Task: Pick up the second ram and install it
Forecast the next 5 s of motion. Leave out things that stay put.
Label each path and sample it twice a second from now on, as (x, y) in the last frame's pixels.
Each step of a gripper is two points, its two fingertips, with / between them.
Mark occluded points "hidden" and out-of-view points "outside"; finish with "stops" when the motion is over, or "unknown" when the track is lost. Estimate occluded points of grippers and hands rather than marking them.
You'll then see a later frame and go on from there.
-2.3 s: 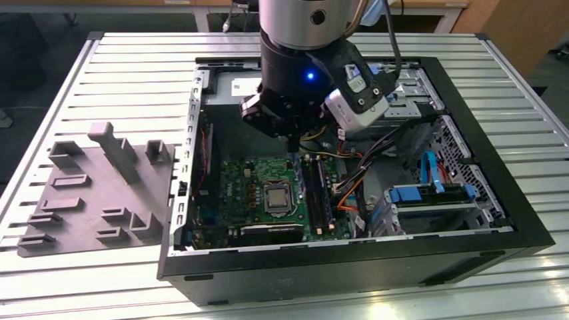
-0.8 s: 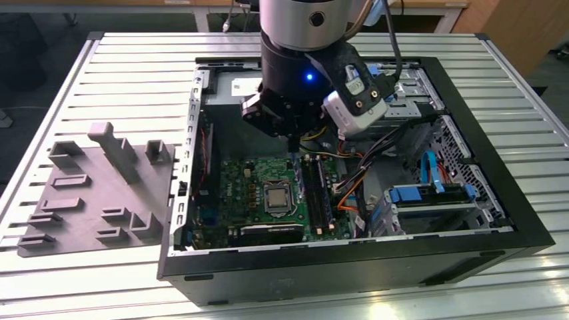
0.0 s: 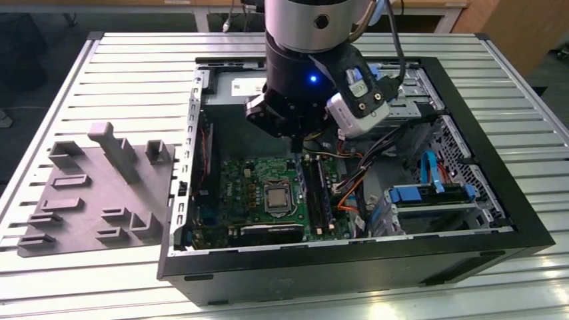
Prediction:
blue RAM stick: (296, 154) (299, 155) (301, 155) (304, 155) (308, 155) stops
gripper: (297, 151)/(296, 151) (300, 150)/(299, 150) (301, 150)/(300, 150) (305, 150)/(304, 150) (307, 149)/(306, 150) stops

